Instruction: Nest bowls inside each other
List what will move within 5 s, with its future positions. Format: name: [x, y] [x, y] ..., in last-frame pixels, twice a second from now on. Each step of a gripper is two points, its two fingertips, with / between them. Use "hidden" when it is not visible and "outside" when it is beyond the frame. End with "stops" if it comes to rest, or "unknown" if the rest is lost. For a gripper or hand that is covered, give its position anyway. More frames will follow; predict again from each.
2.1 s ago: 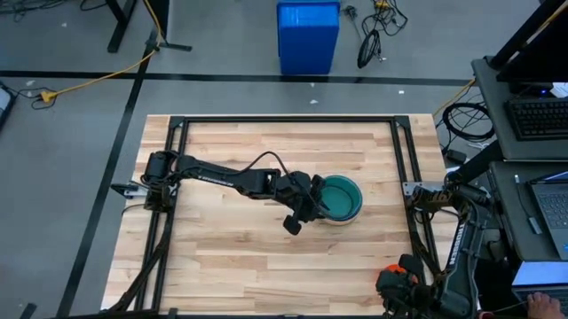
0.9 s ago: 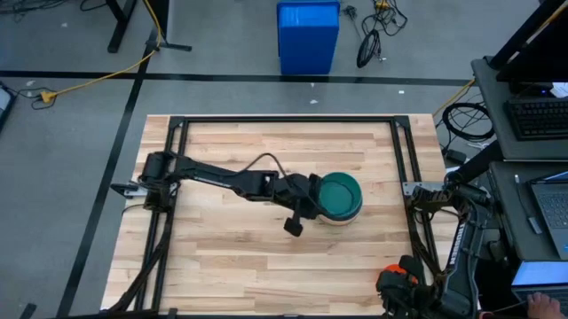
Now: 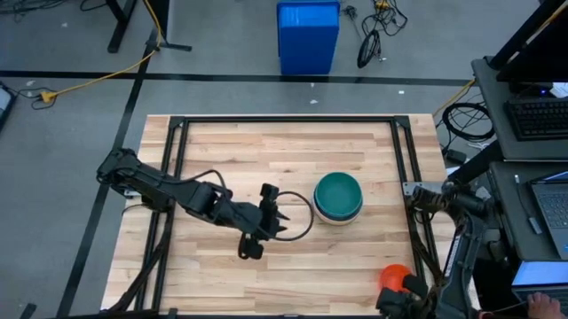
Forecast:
orange bowl: [398, 281] [398, 281] [396, 281] [390, 277] [372, 263] [347, 243] [335, 206] [346, 166] [343, 176] [341, 187] [342, 188]
robot's left gripper: [289, 220]/[287, 227] [285, 230]/[283, 238] [282, 238]/[280, 246] [279, 247]/[277, 255] [276, 249]/[273, 257] [273, 249]/[271, 256] [272, 244]/[270, 252] [267, 229]/[268, 237] stops
robot's right gripper: outside/[394, 310] [384, 307]/[394, 294] [378, 297]/[387, 286] [378, 294]/[383, 288] [363, 280]/[363, 280] [342, 263]/[342, 263] [336, 228]/[336, 228] [344, 186]/[344, 186] [344, 199]/[344, 199] [339, 204]/[339, 204] [342, 203]/[342, 203]

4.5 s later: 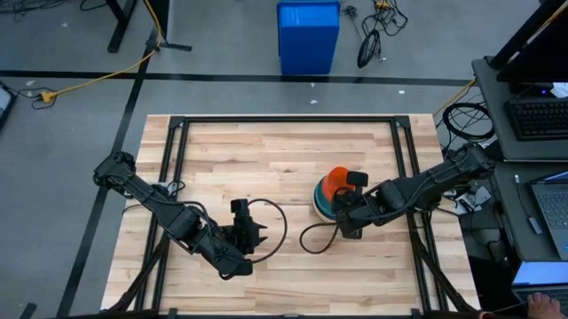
robot's left gripper: [267, 229]/[268, 237] [267, 229]/[268, 237] [267, 229]/[268, 236] [267, 229]/[268, 237] [269, 226]/[269, 234] [282, 201]/[282, 201] [287, 186]/[287, 186] [264, 183]/[264, 183] [256, 193]/[256, 193] [254, 192]/[254, 192] [253, 198]/[253, 198]
robot's right gripper: [339, 204]/[339, 204] [342, 203]/[342, 203] [341, 203]/[341, 203] [342, 207]/[342, 203] [343, 213]/[344, 205] [321, 208]/[321, 207] [323, 192]/[323, 192] [329, 201]/[329, 201] [332, 207]/[332, 207] stops

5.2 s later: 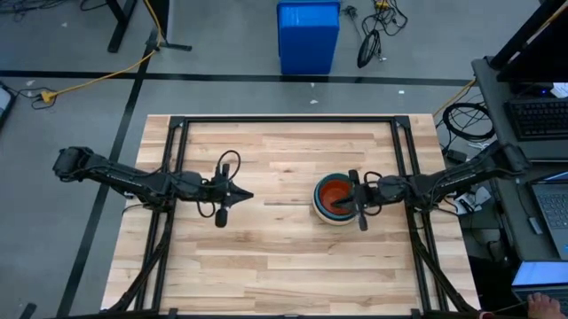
robot's left gripper: [253, 197]/[253, 197] [253, 196]/[253, 196] [253, 196]/[253, 196] [254, 195]/[254, 195] [254, 195]/[254, 195] [251, 194]/[251, 194] [237, 190]/[237, 190] [235, 191]/[235, 191] [235, 191]/[235, 191] [231, 191]/[231, 191] [226, 191]/[226, 191]
robot's right gripper: [330, 204]/[330, 204] [333, 202]/[333, 202] [340, 196]/[340, 196] [342, 192]/[342, 192] [346, 191]/[346, 191] [351, 191]/[351, 191] [353, 191]/[353, 191] stops

